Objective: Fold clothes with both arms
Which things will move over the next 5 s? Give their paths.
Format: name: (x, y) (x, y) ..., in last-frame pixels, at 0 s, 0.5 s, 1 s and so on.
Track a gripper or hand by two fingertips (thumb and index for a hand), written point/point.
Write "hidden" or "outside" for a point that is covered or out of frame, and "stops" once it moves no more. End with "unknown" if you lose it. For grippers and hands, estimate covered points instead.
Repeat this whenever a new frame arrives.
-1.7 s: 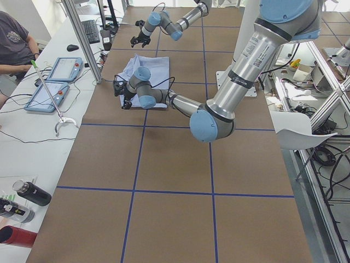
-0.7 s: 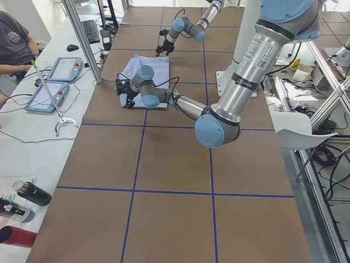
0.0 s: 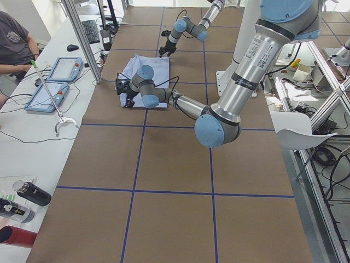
light blue shirt: (147, 82) (147, 82) (148, 80) (155, 76) (167, 74) (178, 72) (185, 70) (185, 70) (185, 70) (181, 73) (175, 77)
robot's left gripper: (126, 106)/(124, 93) (126, 107)/(124, 94) (126, 106)/(124, 93) (126, 104)/(124, 91) (134, 93)/(133, 79) (165, 85)/(163, 71) (182, 91)/(178, 79) (178, 97)/(175, 86) (176, 98)/(173, 89) (176, 99)/(174, 92) (171, 97)/(171, 97)
robot's right gripper: (161, 57)/(168, 56) (167, 58)/(167, 58) (169, 56)/(169, 56) (181, 52)/(181, 52) (211, 52)/(211, 51) (224, 51)/(228, 48) (197, 47)/(206, 43) (175, 42)/(183, 38) (166, 41)/(173, 38) stops

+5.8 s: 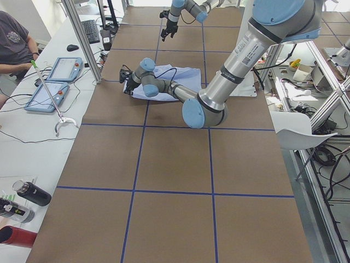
light blue shirt: (166, 84) (157, 86) stops
person's hand: (34, 62)/(36, 65) (34, 62)/(36, 65) (34, 61)/(36, 64) (34, 60)/(36, 63) (35, 58)/(37, 61) (35, 56)/(38, 59) (36, 54)/(38, 57) stops
robot's left gripper: (123, 92)/(123, 92) (114, 94)/(115, 88) (127, 103)/(129, 90) (136, 108)/(138, 94) (139, 108)/(141, 94) (139, 108)/(141, 94) (139, 108)/(141, 94) (139, 108)/(141, 94) (140, 108)/(141, 94) (141, 110)/(143, 96) (143, 110)/(144, 96)
robot's right gripper: (163, 41)/(171, 37) (163, 43)/(170, 40) (169, 56)/(175, 52) (178, 67)/(180, 60) (180, 77)/(180, 68) (180, 78)/(178, 68) (176, 67)/(174, 58) (174, 62)/(172, 53) (169, 67)/(167, 57) (167, 72)/(164, 62) (167, 73)/(163, 64)

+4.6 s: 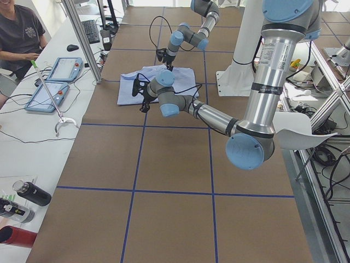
robot's left gripper: (141, 109)/(143, 95) (143, 110)/(144, 95) (144, 108)/(145, 94) (145, 106)/(147, 92) (147, 106)/(149, 92) (151, 108)/(153, 94) (151, 109)/(153, 94) (153, 110)/(155, 95) (154, 108)/(156, 93) (157, 100)/(158, 85) (156, 96)/(158, 82)
robot's right gripper: (167, 73)/(164, 63) (166, 73)/(162, 63) (162, 65)/(158, 55) (161, 58)/(157, 49) (153, 62)/(150, 52) (147, 70)/(144, 60) (145, 71)/(143, 62) (145, 72)/(143, 62) (142, 63)/(140, 54) (141, 55)/(138, 46) (150, 52)/(150, 45)

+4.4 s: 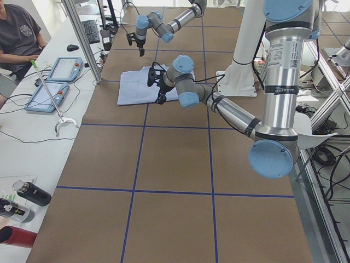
robot's left gripper: (156, 102)/(158, 87) (156, 97)/(158, 83) (157, 94)/(159, 80) stops
robot's right gripper: (141, 56)/(138, 47) (146, 52)/(146, 44) (159, 56)/(163, 50) (171, 64)/(177, 60) (177, 67)/(185, 64) (185, 67)/(192, 64) (187, 69)/(194, 66) (185, 68)/(192, 65) (185, 70)/(191, 67) stops

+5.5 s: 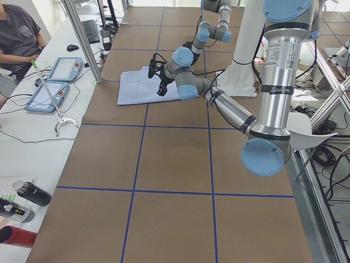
light blue shirt: (156, 84) (159, 84) (162, 83) (165, 82) (167, 82) (169, 81) (171, 81) (171, 81) (168, 81) (164, 80) (161, 80)
robot's left gripper: (158, 93)/(160, 78) (164, 89)/(164, 74) (186, 85)/(182, 72) (206, 92)/(200, 81) (207, 95)/(201, 85) (208, 97)/(203, 88) (209, 97)/(206, 91) (209, 97)/(206, 93) (208, 92)/(208, 92) (204, 80)/(204, 80) (181, 69)/(181, 68)
robot's right gripper: (188, 69)/(188, 69) (189, 66)/(189, 66) (195, 64)/(195, 64) (197, 64)/(197, 64) (200, 64)/(200, 64) (202, 64)/(202, 64) (202, 64)/(202, 64) (202, 64)/(202, 64) (202, 63)/(202, 63) (199, 56)/(199, 56) (185, 48)/(185, 48)

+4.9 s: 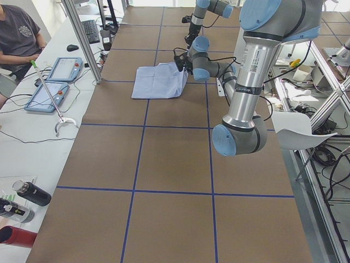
light blue shirt: (162, 80) (156, 79) (155, 79) (154, 79) (151, 78) stops
robot's left gripper: (184, 70)/(184, 70) (166, 68)/(166, 68) (152, 71)/(152, 71) (143, 77)/(143, 77) (136, 81)/(136, 81) (131, 87)/(130, 84) (128, 90)/(126, 79) (132, 95)/(135, 82) (131, 112)/(140, 101) (143, 140)/(155, 128) (152, 157)/(163, 142)
robot's right gripper: (188, 48)/(188, 48) (172, 48)/(172, 48) (159, 52)/(159, 52) (148, 56)/(148, 56) (143, 59)/(143, 59) (138, 63)/(140, 61) (130, 57)/(138, 52) (135, 43)/(141, 38) (145, 22)/(148, 17) (161, 9)/(163, 4) (172, 5)/(173, 0)

